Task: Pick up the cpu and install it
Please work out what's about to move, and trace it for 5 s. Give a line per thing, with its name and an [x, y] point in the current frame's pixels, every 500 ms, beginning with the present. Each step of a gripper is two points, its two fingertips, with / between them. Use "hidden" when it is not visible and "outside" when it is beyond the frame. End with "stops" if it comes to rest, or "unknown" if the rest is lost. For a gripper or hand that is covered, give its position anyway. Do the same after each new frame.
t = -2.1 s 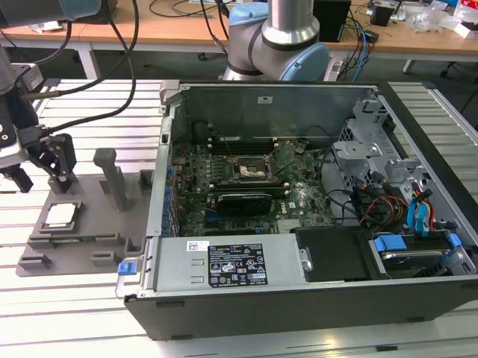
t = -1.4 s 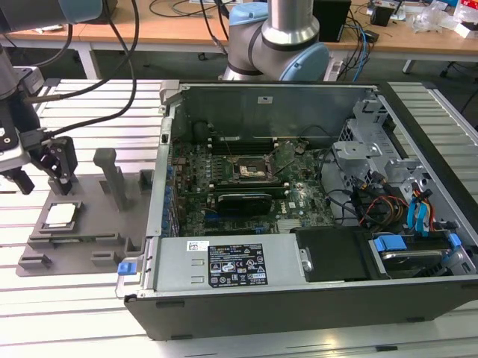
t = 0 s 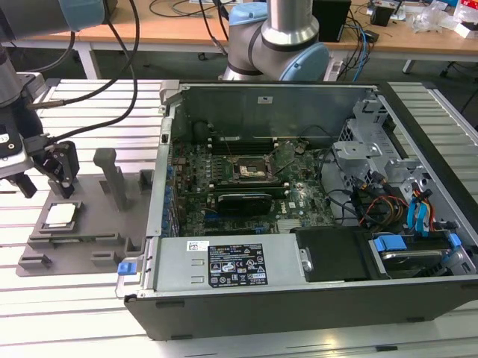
gripper: [74, 198]/[41, 198] [75, 199]/[42, 199] [76, 201]/[43, 201] [77, 202]/[44, 202] [77, 203]/[45, 203] [79, 205]/[46, 205] [79, 207]/[47, 207] [79, 209]/[46, 211] [80, 210]/[47, 212] stops

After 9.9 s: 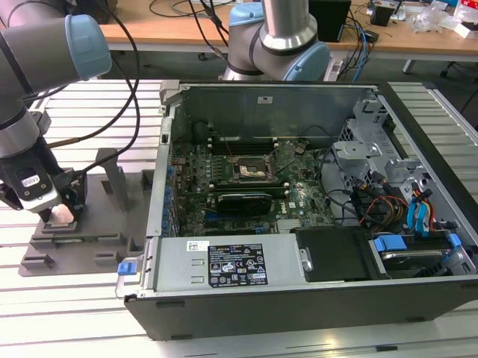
silver square CPU: [62, 214] [62, 214] [62, 214] [62, 214] [61, 213] [60, 210] [58, 208] [56, 205] [54, 202] [52, 200] [50, 198]
gripper: [83, 218]/[57, 220] [83, 217]/[57, 220] [83, 217]/[57, 220] [83, 217]/[57, 220] [82, 216]/[57, 219] [80, 213]/[54, 216] [79, 211]/[52, 214] [77, 209]/[51, 211] [76, 207]/[49, 209] [75, 204]/[47, 207] [73, 202]/[46, 205]

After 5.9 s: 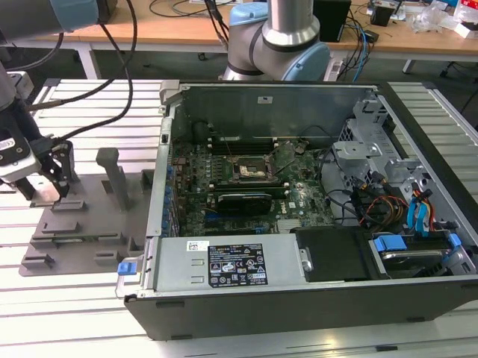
silver square CPU: [46, 193] [43, 188] [39, 183] [36, 179] [33, 175] [30, 171] [26, 166] [23, 162] [19, 156] [16, 152] [12, 145]
gripper: [70, 197]/[42, 199] [67, 192]/[38, 194] [65, 188]/[35, 191] [62, 184]/[33, 187] [60, 180]/[30, 183] [57, 176]/[27, 179] [54, 171]/[23, 174] [52, 167]/[19, 170] [48, 162]/[16, 164] [46, 158]/[13, 161] [43, 152]/[8, 155]

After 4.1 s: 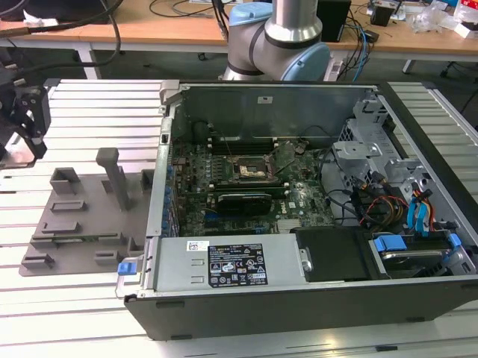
silver square CPU: [19, 155] [15, 151] [10, 142] [5, 130] [3, 122] [9, 109] [12, 99] [13, 94] [17, 94] [29, 94] [41, 95]
gripper: [48, 161]/[15, 164] [45, 157]/[12, 160] [40, 148]/[5, 151] [35, 140]/outside [34, 130]/outside [37, 121]/[3, 123] [41, 106]/[7, 108] [41, 103]/[7, 105] [45, 103]/[11, 105] [57, 103]/[24, 105] [69, 103]/[36, 105]

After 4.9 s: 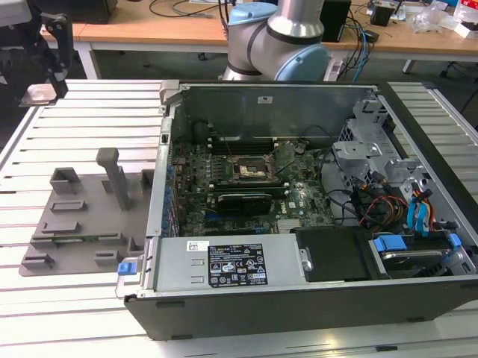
silver square CPU: [40, 95] [48, 95] [60, 95] [72, 95] [85, 95] [101, 95] [113, 95] [124, 95] [135, 95] [148, 95] [160, 95]
gripper: [68, 103]/[34, 105] [74, 103]/[41, 105] [86, 103]/[54, 104] [98, 102]/[66, 104] [110, 102]/[77, 104] [124, 102]/[92, 104] [136, 102]/[105, 104] [148, 102]/[117, 104] [157, 102]/[126, 104] [167, 102]/[136, 104] [180, 101]/[149, 103]

